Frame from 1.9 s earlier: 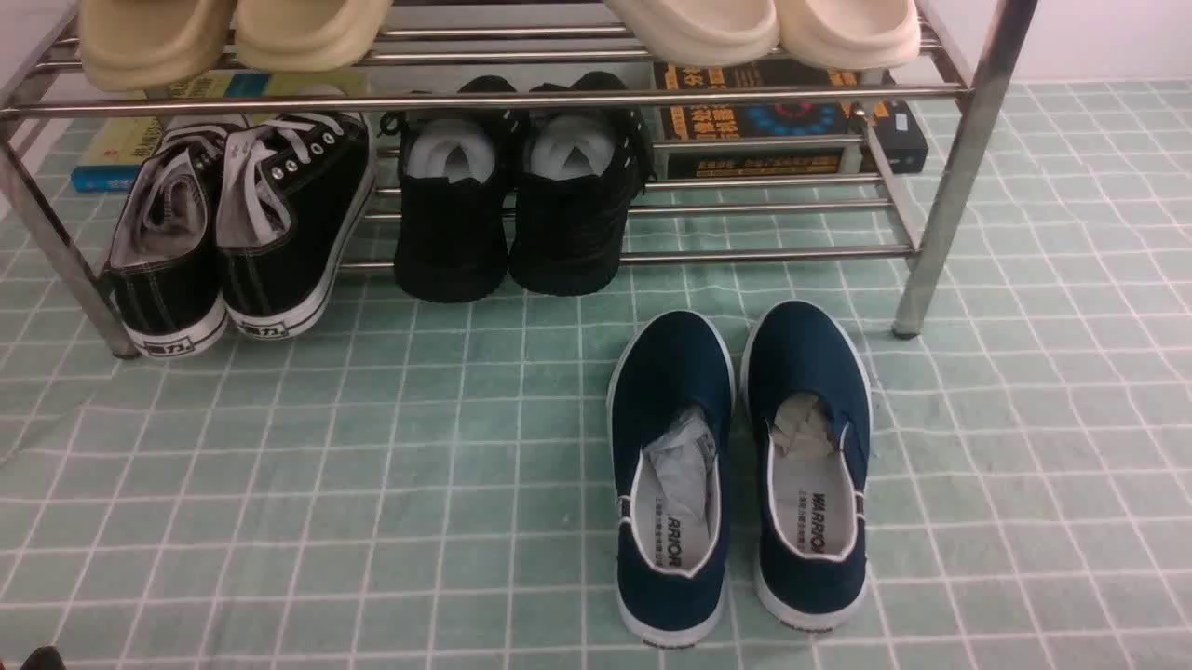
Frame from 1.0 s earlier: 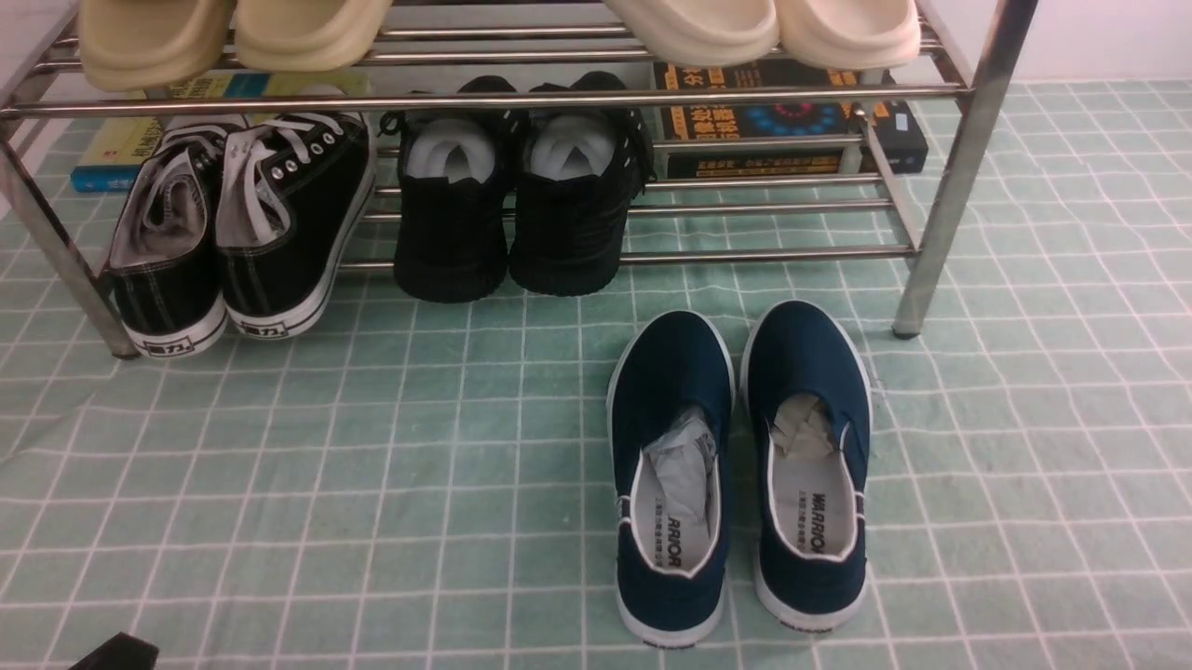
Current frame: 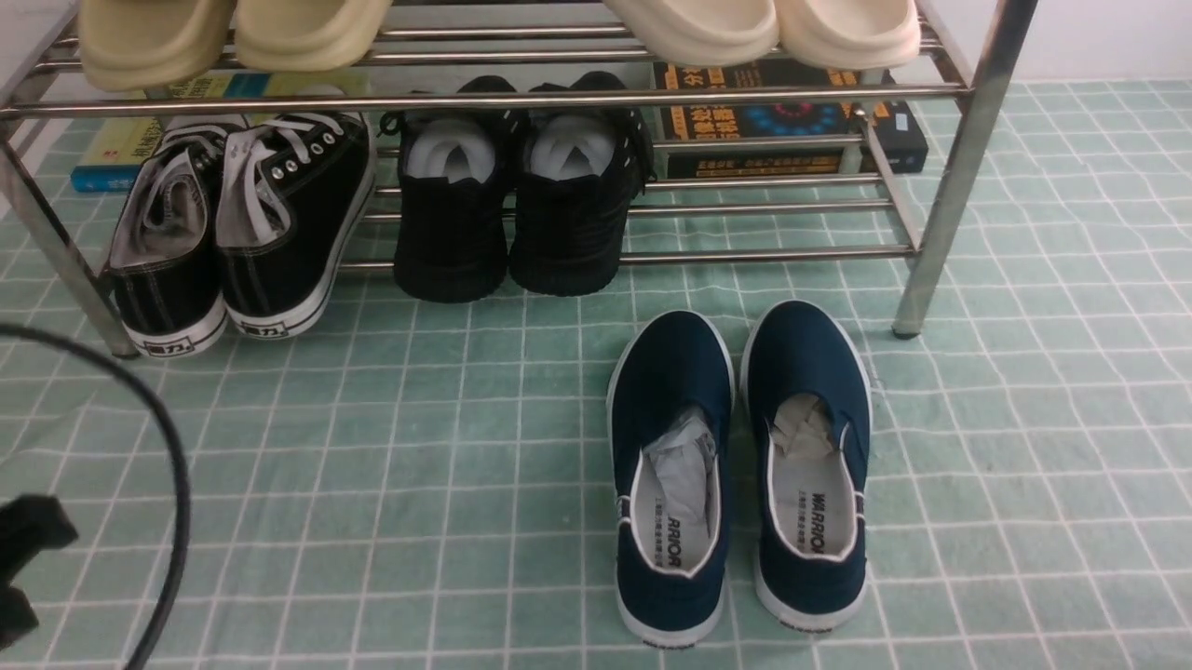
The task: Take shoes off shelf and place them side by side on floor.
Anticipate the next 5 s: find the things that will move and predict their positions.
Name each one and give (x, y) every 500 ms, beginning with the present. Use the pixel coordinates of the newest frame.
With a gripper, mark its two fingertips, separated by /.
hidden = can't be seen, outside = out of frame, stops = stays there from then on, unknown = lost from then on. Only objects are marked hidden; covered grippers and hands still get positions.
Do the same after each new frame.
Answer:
black canvas sneaker with white laces: (173, 233) (173, 233) (139, 261) (105, 288) (71, 316) (92, 375) (113, 433) (131, 485) (135, 493) (139, 501) (140, 502)
robot's left gripper: (2, 631)/(14, 623) outside (68, 261)/(138, 245) (123, 275)/(131, 273) outside outside outside (35, 510)/(50, 503) outside (25, 265)/(35, 260) (120, 215)/(184, 174)

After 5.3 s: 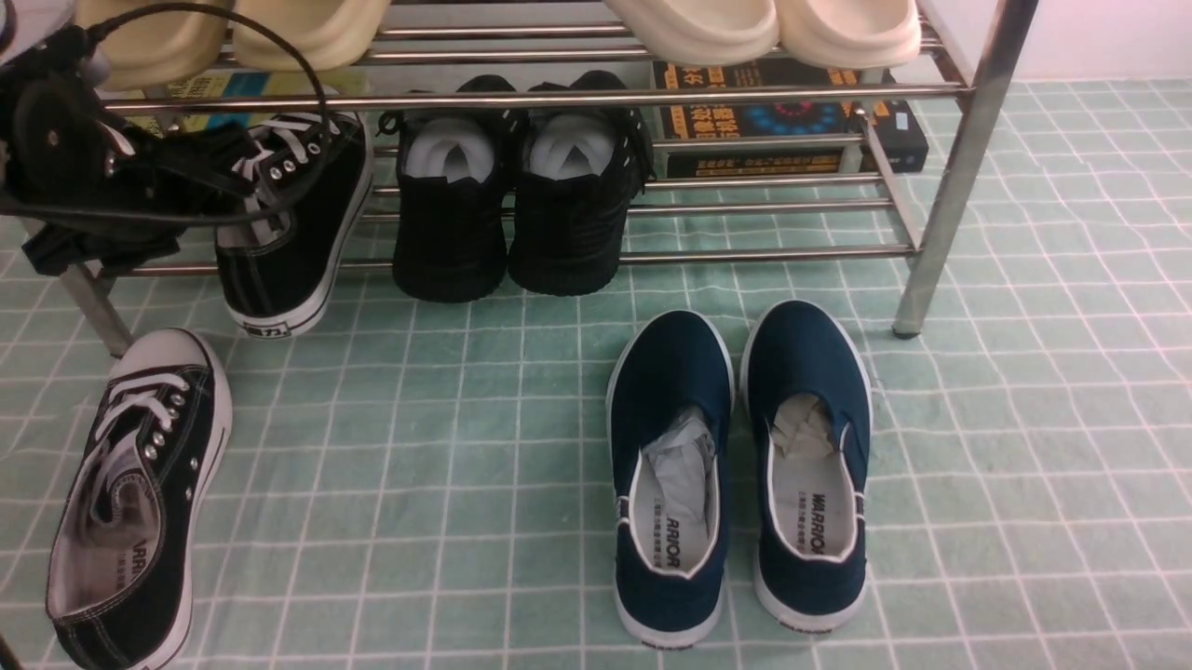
black canvas sneaker with white laces: (292, 216) (292, 222) (228, 340) (238, 424) (251, 435) (268, 469) stops
robot's left gripper: (178, 234)/(231, 202) (221, 250)/(232, 244) (103, 335)/(105, 334) (167, 422)/(169, 421) (169, 432)/(208, 409) (128, 356)/(165, 338) (20, 490)/(20, 490) (58, 636)/(58, 636) (27, 621)/(30, 621) outside outside

